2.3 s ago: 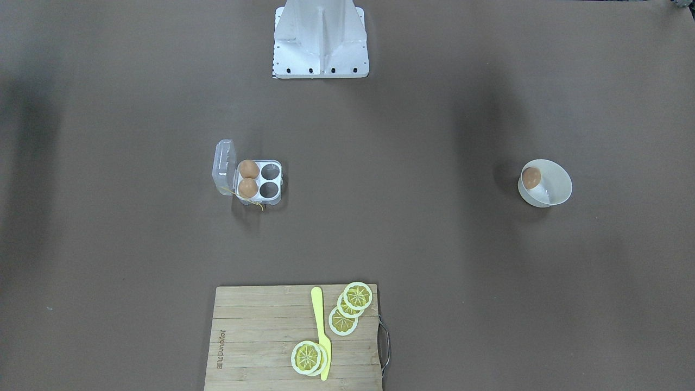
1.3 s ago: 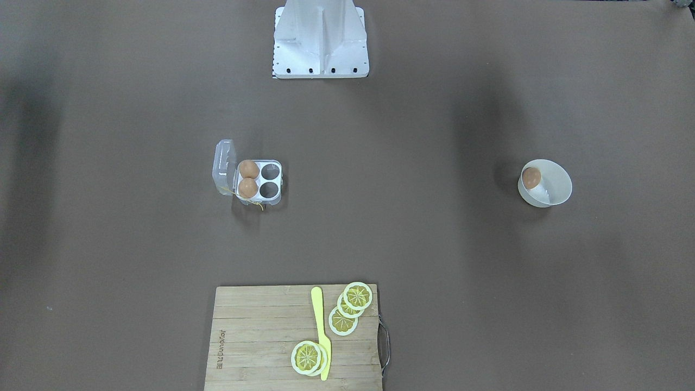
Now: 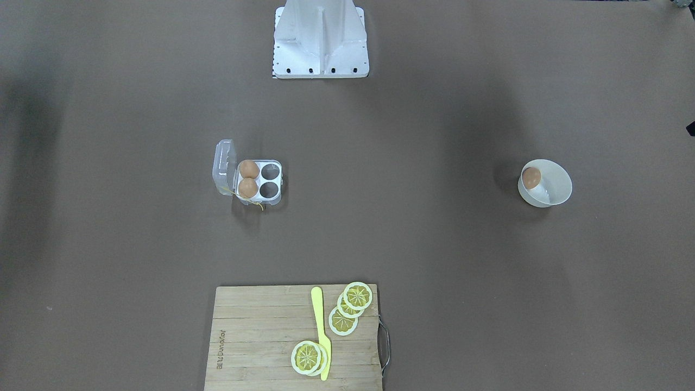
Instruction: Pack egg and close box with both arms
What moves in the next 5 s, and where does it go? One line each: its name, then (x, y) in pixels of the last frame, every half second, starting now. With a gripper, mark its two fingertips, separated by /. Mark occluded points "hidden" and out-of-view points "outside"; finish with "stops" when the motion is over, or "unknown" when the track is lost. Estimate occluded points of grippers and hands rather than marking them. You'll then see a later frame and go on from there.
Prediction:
robot's left gripper: outside/(688, 134) (654, 155)/(618, 153) (599, 168)/(564, 168) (572, 173)/(541, 171) (568, 181)/(541, 179) (557, 182)/(531, 180) (553, 182)/(526, 179) stops

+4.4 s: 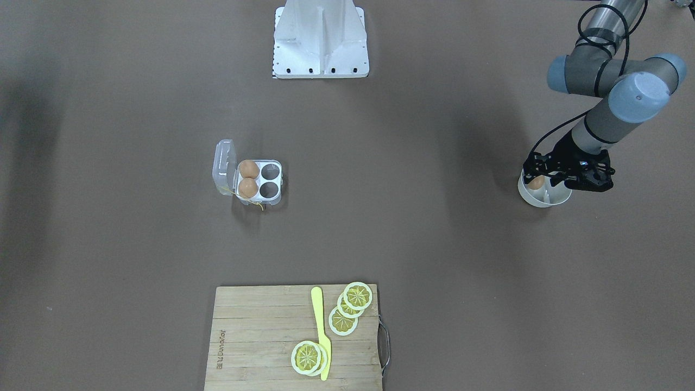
brown egg: (535, 181) (536, 181) (537, 181) (538, 181) (538, 180) (532, 177) (522, 173) (500, 170) (424, 175) (347, 179) (292, 180)
robot's left gripper: (549, 184)/(524, 181) (549, 186)/(525, 183) (549, 184)/(525, 181) (548, 183)/(524, 180) (543, 183)/(526, 180) (554, 168)/(537, 165) (562, 160)/(544, 157) (506, 175)/(489, 172) (398, 179)/(379, 174) (322, 179)/(303, 173) (300, 186)/(282, 180)

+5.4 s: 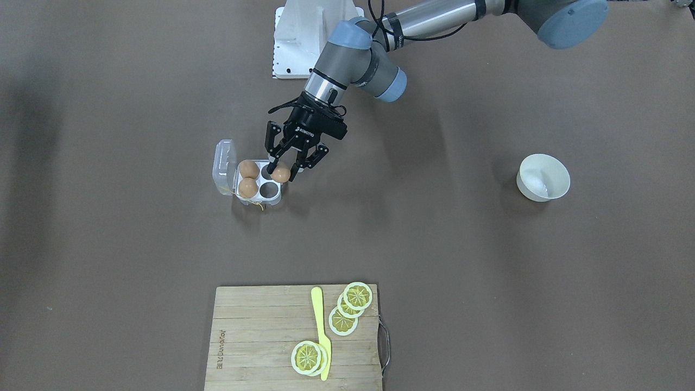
brown egg: (280, 174) (275, 175) (270, 179) (266, 185) stops
robot's left gripper: (288, 180)/(270, 173) (282, 179)/(264, 172) (278, 180)/(260, 173) (288, 180)/(256, 168) (289, 180)/(253, 166) (313, 204)/(274, 194) (380, 194)/(338, 187) (447, 175)/(407, 169) (489, 172)/(452, 170) (510, 172)/(474, 172) (511, 173)/(476, 174)
robot's right gripper: outside outside outside outside outside outside outside (8, 181)/outside (84, 190)/(72, 192) (144, 175)/(144, 175) (189, 170)/(189, 170)

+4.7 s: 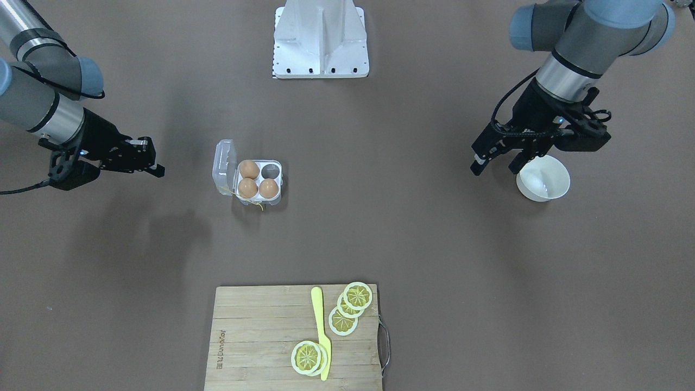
robot's left gripper: (510, 172)/(475, 173) (511, 174)/(476, 175) (512, 177)/(477, 178) (511, 176)/(476, 177) (534, 175)/(499, 176) (631, 172)/(591, 170) outside/(694, 165) outside outside outside outside
robot's right gripper: (163, 172)/(163, 172) (201, 168)/(201, 168) (236, 166)/(236, 166) (265, 165)/(265, 165) (235, 182)/(235, 182) (120, 209)/(119, 209) (4, 207)/outside outside outside outside outside

